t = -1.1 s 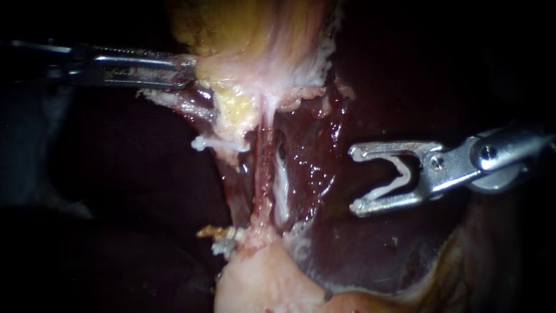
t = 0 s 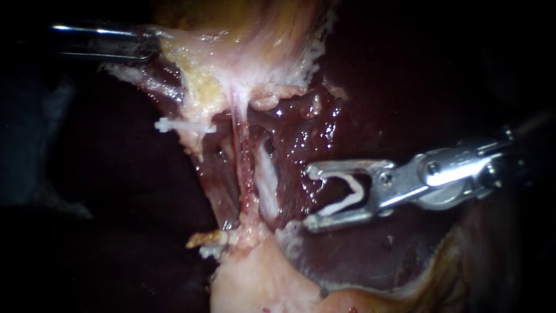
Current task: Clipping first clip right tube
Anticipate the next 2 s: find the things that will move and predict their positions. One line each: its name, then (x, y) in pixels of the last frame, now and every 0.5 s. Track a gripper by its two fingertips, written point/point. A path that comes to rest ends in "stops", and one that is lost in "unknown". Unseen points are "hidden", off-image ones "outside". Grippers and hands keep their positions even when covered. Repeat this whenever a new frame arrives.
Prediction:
white surgical clip: (338, 194) (289, 209) (254, 218) (238, 234) (232, 240)
thin reddish tube (cystic artery): (245, 158) (245, 158) (243, 158) (238, 165) (235, 169)
right gripper: (310, 170)/(307, 223) (264, 186)/(257, 237) (228, 197)/(220, 248) (208, 216)/(206, 265) (201, 231)/(201, 259)

